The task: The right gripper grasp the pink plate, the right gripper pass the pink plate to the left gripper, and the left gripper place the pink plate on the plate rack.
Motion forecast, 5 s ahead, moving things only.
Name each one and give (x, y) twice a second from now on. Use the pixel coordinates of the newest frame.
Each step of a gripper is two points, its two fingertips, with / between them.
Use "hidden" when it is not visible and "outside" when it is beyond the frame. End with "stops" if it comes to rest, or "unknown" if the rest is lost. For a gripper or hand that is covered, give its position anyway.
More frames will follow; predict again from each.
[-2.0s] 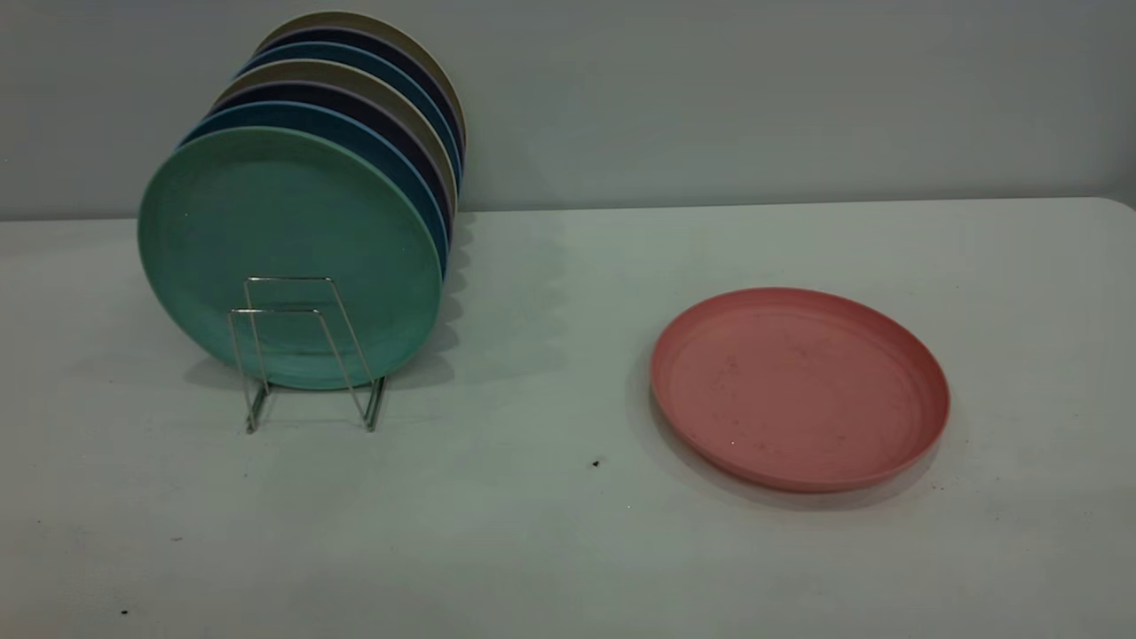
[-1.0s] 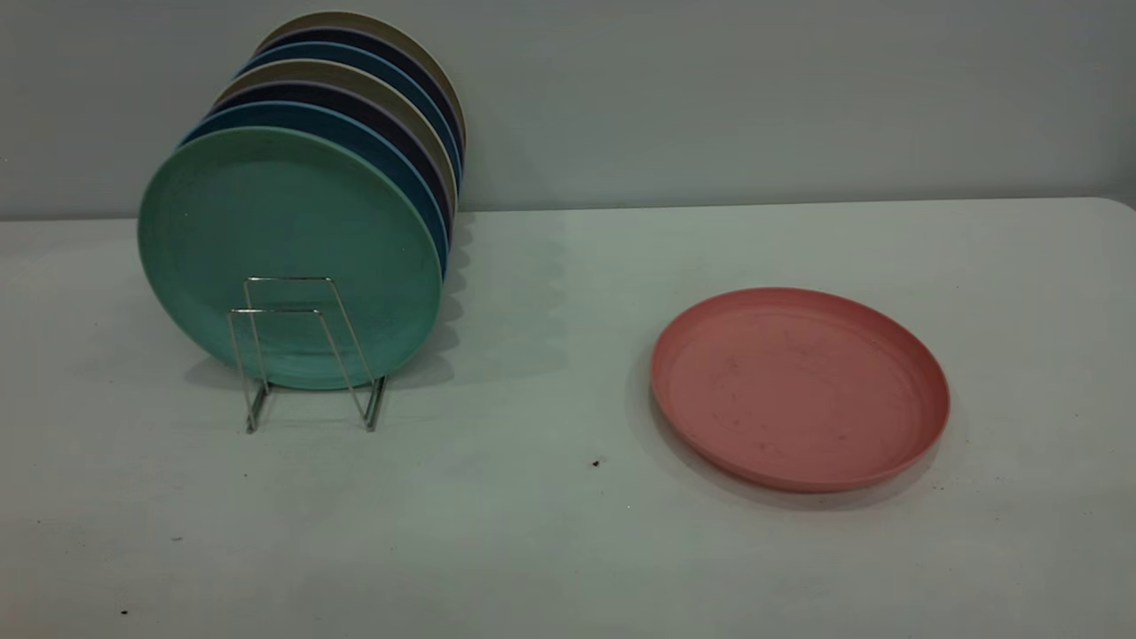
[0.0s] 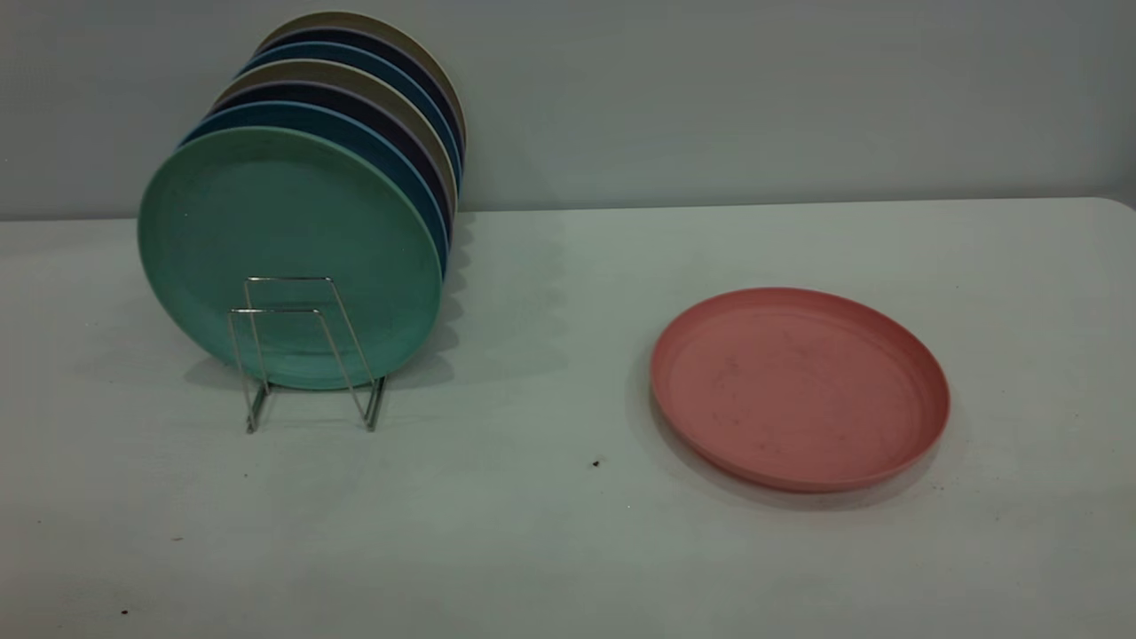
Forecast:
pink plate: (799, 387) (799, 387) (799, 387) (799, 387) (799, 387) (799, 387) (765, 385) (705, 338) (664, 312) (657, 298) (591, 239)
robot's left gripper: outside outside outside (325, 191)/(390, 195) (420, 242)/(483, 252) (420, 243)/(483, 253) (420, 244)/(484, 254) (444, 226)/(515, 217) (499, 296)/(566, 284) (533, 288)/(540, 286) (501, 219)/(507, 220)
robot's right gripper: outside outside (1087, 235)/outside (913, 304)/(981, 321) (929, 346)/(980, 377) (889, 378)/(931, 415) (882, 407)/(884, 409) (831, 368)/(831, 369) (782, 351)/(782, 352) (778, 340)/(782, 350) outside/(883, 53)

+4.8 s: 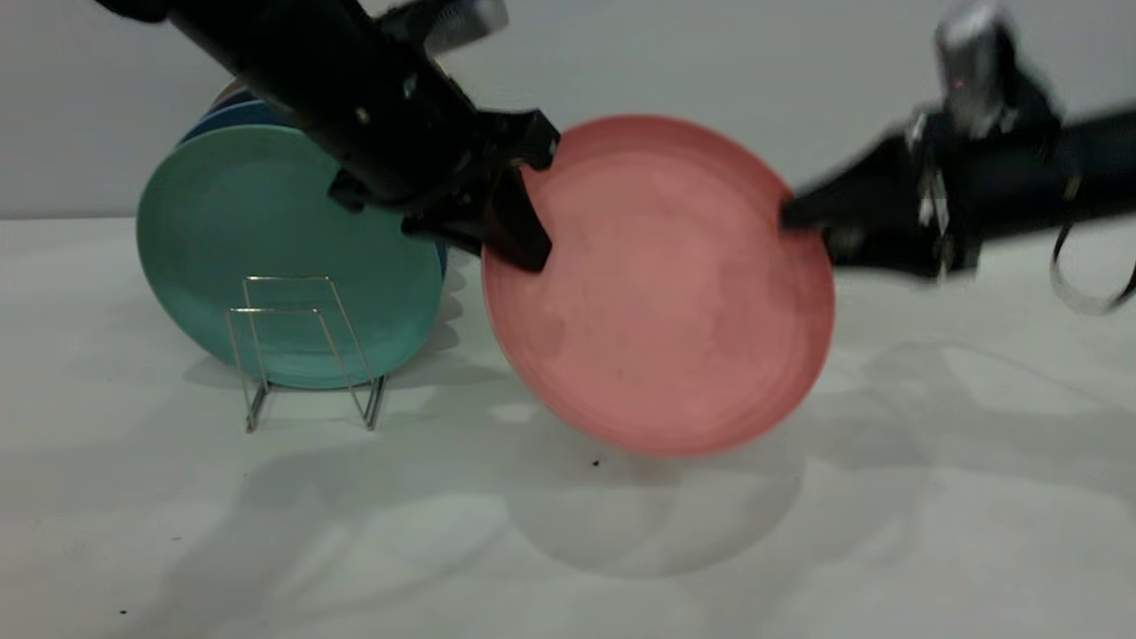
pink plate: (659, 284) (514, 191) (268, 117) (170, 77) (181, 118) (205, 162) (226, 202) (247, 243) (265, 275) (272, 288) (272, 288)
robot's left gripper: (533, 264)/(540, 263) (404, 100)/(409, 103) outside outside outside (170, 22)/(169, 30) (201, 75)/(200, 83) (212, 77)/(207, 113) (208, 108)/(202, 154) outside outside
robot's right gripper: (785, 219)/(801, 257) outside outside outside outside outside outside outside outside outside outside

